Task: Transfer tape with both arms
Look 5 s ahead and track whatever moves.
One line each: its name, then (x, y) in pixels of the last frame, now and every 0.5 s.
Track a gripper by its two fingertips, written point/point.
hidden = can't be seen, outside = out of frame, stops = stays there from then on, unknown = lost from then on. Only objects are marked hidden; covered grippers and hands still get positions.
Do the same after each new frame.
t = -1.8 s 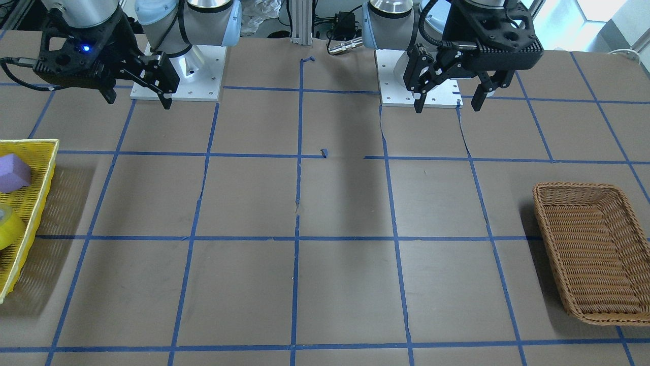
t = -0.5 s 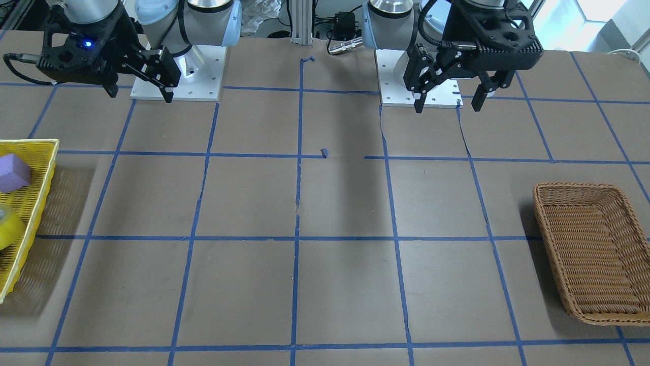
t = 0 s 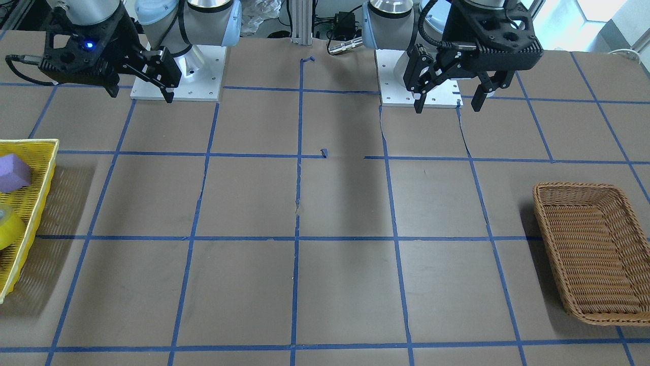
yellow tape roll: (3, 228) (3, 228) (3, 228) (3, 228) (3, 228) (3, 228) (3, 228) (3, 228) (3, 227) (2, 223) (27, 225)
robot's right gripper: (169, 100)/(119, 94) (169, 100)/(119, 94) (167, 101)/(116, 96) (142, 108)/(87, 111) (51, 120)/outside outside outside outside outside outside outside

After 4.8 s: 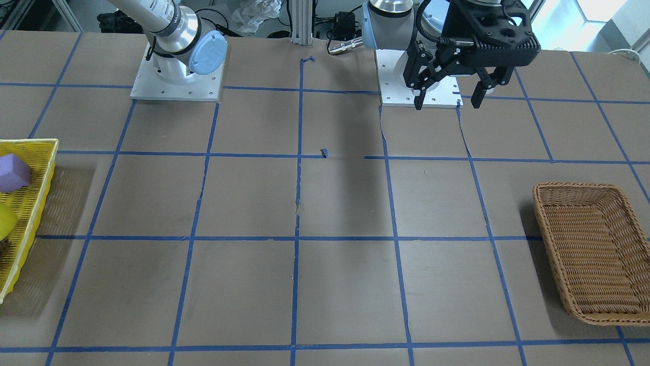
yellow tape roll: (1, 221) (65, 232) (129, 244) (191, 255) (244, 261) (294, 266) stops
robot's left gripper: (471, 108)/(420, 109) (471, 107)/(419, 109) (471, 107)/(419, 109) (471, 107)/(419, 108) (471, 107)/(419, 108) (471, 107)/(419, 108) (471, 106)/(420, 108) (473, 106)/(421, 107) (477, 112)/(425, 113) (485, 125)/(433, 123) (478, 139)/(426, 137)
robot's right gripper: outside outside (44, 226)/(32, 227) (190, 250)/(182, 245) (260, 258)/(253, 253) (283, 252)/(278, 246) (285, 246)/(279, 240) (283, 254)/(257, 228) (214, 213)/(176, 194) (150, 147)/(97, 135) (161, 120)/(105, 113)

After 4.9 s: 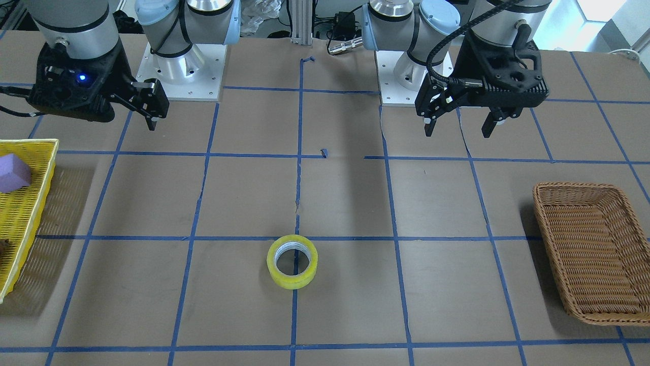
yellow tape roll: (292, 261) (292, 261) (292, 261) (291, 262) (290, 262) (315, 267) (387, 271) (524, 271) (559, 264) (594, 257) (591, 259)
robot's left gripper: (479, 138)/(427, 137) (450, 174)/(401, 173) (368, 234)/(326, 236) (335, 258)/(296, 260) (316, 259)/(297, 259) (332, 266)/(323, 267) (447, 274)/(437, 274) (576, 267)/(566, 267) (636, 263)/(626, 261) (619, 264)/(610, 262) (621, 264)/(597, 256)
robot's right gripper: (158, 122)/(102, 114) (186, 119)/(132, 119) (185, 120)/(132, 123) (179, 122)/(127, 122) (173, 124)/(120, 122) (165, 124)/(113, 121) stops

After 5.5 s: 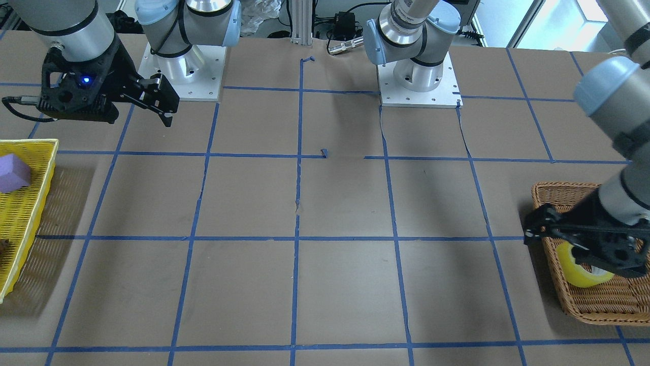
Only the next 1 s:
robot's left gripper: (577, 260)/(530, 243) (479, 222)/(428, 216) (476, 139)/(424, 135)

